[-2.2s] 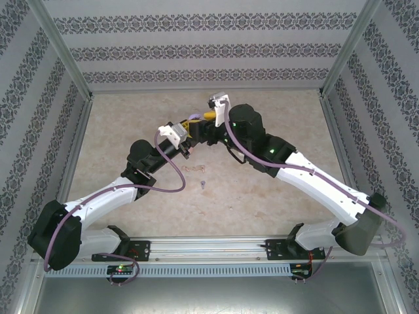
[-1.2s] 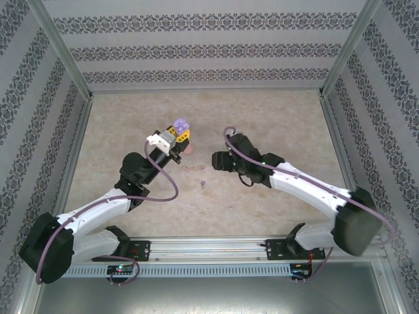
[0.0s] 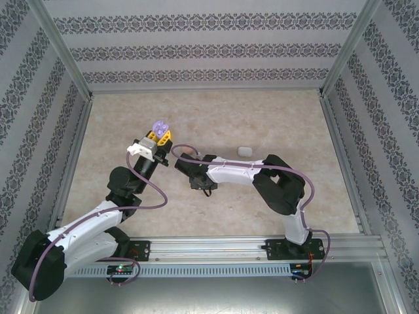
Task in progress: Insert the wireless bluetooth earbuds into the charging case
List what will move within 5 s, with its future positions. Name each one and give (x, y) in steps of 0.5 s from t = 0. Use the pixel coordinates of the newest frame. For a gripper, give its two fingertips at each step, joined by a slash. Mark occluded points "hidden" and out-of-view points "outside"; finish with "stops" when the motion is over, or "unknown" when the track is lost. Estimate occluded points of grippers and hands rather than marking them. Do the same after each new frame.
purple charging case: (160, 129) (158, 129) (158, 129) (160, 128) (162, 127) (177, 127) (188, 128) stops
robot's left gripper: (164, 128)/(168, 131) (162, 129)/(167, 131) (163, 129)/(167, 131) (164, 129)/(168, 131) (166, 127)/(171, 129) (181, 127)/(185, 130) (193, 129)/(196, 133) stops
robot's right gripper: (199, 183)/(209, 183) (200, 182)/(208, 182) (201, 182)/(206, 182) (205, 182)/(209, 182) (212, 158)/(216, 159) (219, 116)/(224, 117) (209, 108)/(214, 108) (195, 114)/(199, 113) (191, 120)/(196, 119) stops

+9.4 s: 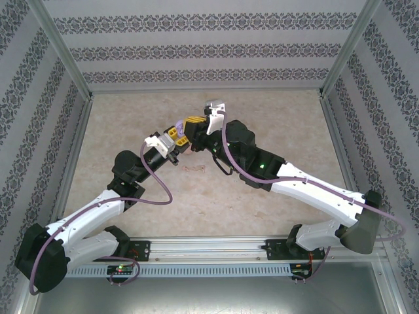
purple charging case: (183, 128) (183, 128) (183, 128) (183, 126) (183, 124) (185, 124) (187, 125) (190, 127) (201, 137) (207, 141) (215, 132)
purple earbud: hidden hidden hidden hidden hidden hidden hidden (195, 127) (204, 137) hidden hidden
robot's left gripper: (187, 128)/(191, 132) (187, 128)/(191, 132) (187, 128)/(191, 132) (187, 126)/(191, 130) (188, 125)/(192, 129) (188, 124)/(192, 128) (189, 123)/(193, 127) (194, 128)/(198, 132) (205, 139)/(207, 144) (210, 140)/(213, 145) (217, 133)/(219, 136)
robot's right gripper: (185, 122)/(187, 121) (184, 123)/(187, 122) (185, 123)/(187, 122) (182, 124)/(188, 123) (185, 122)/(196, 120) (188, 119)/(200, 118) (185, 117)/(198, 116) (209, 102)/(215, 103) (198, 114)/(198, 114) (208, 133)/(208, 133) (250, 142)/(257, 145)

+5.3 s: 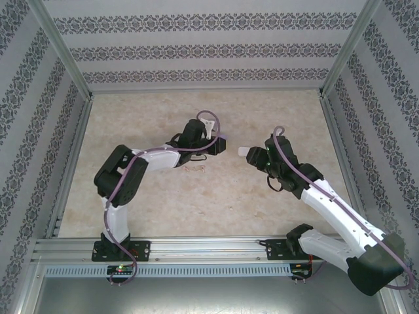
purple charging case: (223, 138) hidden (232, 150) (232, 150) (232, 150) (232, 150) hidden hidden hidden hidden (232, 150)
robot's left gripper: (223, 143)/(226, 144) (231, 147)/(234, 147) (226, 151)/(234, 150) (214, 145)/(225, 145) (176, 121)/(191, 120) (137, 127)/(160, 120) (123, 132)/(143, 120) (121, 132)/(141, 120) (121, 133)/(140, 119) (126, 132)/(145, 120) (140, 138)/(157, 129)
robot's right gripper: (251, 154)/(263, 159) (253, 152)/(266, 158) (251, 145)/(267, 152) (249, 139)/(266, 146) (217, 136)/(235, 138) (187, 139)/(204, 137) (180, 143)/(196, 141) (179, 146)/(195, 145) (183, 149)/(195, 148) (184, 149)/(194, 148) (193, 139)/(203, 139)

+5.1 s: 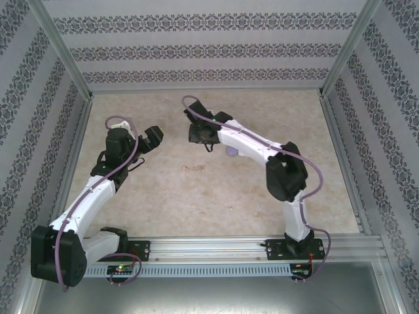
pink charging case: hidden hidden hidden hidden hidden hidden hidden (208, 130) (208, 129) (213, 135) (213, 137)
robot's left gripper: (142, 140)/(159, 130) (169, 139)/(184, 136) (189, 140)/(200, 141) (201, 138)/(207, 140) (205, 135)/(209, 137) (206, 133)/(209, 134) (207, 132)/(209, 133) (207, 132)/(209, 133) (207, 131)/(209, 132) (212, 137)/(213, 139) (213, 139)/(214, 141)
robot's right gripper: (196, 136)/(206, 137) (220, 129)/(230, 134) (219, 125)/(225, 133) (209, 127)/(215, 136) (205, 127)/(210, 136) (204, 126)/(210, 135) (205, 125)/(211, 134) (213, 109)/(222, 126) (241, 116)/(254, 127) (225, 140)/(239, 139) (217, 139)/(230, 136)

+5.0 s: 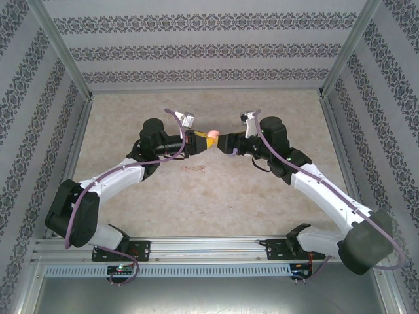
robot's left gripper: (213, 139)/(214, 141) (212, 139)/(213, 141) (212, 139)/(213, 141) (213, 142)/(214, 143) (215, 141)/(215, 143) (215, 140)/(216, 142) (214, 136)/(217, 139) (208, 132)/(215, 139) (199, 126)/(210, 135) (211, 136)/(218, 144) (215, 142)/(218, 148)
robot's right gripper: (217, 138)/(230, 136) (221, 134)/(232, 133) (226, 139)/(236, 138) (221, 141)/(228, 139) (219, 139)/(224, 138) (220, 138)/(220, 138) (222, 136)/(222, 136) (225, 135)/(225, 135) (226, 136)/(227, 136) (228, 139)/(228, 139) (226, 142)/(227, 141)

